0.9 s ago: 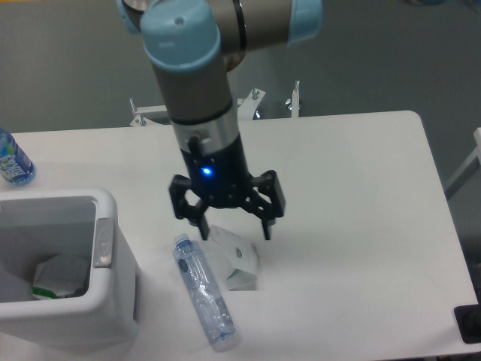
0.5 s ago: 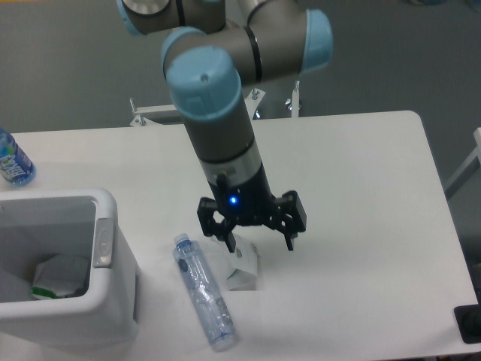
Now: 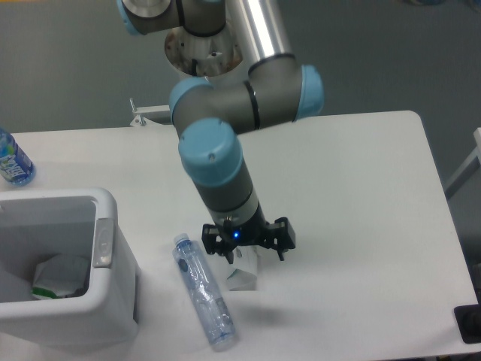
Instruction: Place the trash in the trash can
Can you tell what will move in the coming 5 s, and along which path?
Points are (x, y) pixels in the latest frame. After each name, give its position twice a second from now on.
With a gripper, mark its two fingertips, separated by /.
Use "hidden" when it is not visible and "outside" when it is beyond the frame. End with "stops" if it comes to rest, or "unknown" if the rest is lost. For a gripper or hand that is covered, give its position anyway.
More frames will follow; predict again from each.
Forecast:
white plastic wrapper: (236, 258) (236, 262) (240, 263) (249, 260) (239, 264) (108, 244) (62, 261) (64, 276) stops
gripper: (280, 254)/(234, 255) (255, 259)/(213, 264) (245, 255)/(224, 258) (255, 246)/(255, 246) (264, 250)/(264, 250) (145, 219)/(145, 219) (58, 220)/outside (54, 224)/outside (207, 287)/(147, 293) (260, 310)/(212, 324) (250, 320)/(207, 333)

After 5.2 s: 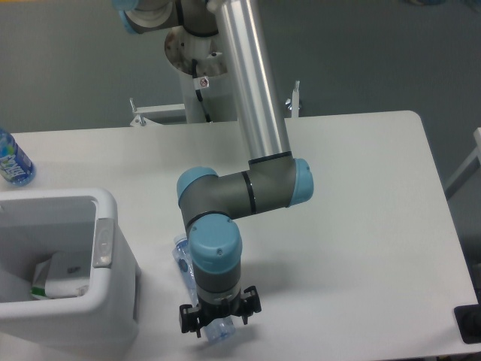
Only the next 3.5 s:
clear plastic bottle: (203, 290) (204, 291) (206, 291) (216, 292) (223, 298) (117, 285) (45, 269) (44, 269)
gripper: (242, 321)/(200, 333) (237, 317)/(196, 328) (230, 319)/(204, 326) (233, 321)/(207, 328) (286, 336)/(249, 345) (137, 312)/(84, 308) (42, 296)/outside (110, 286)/(29, 277)

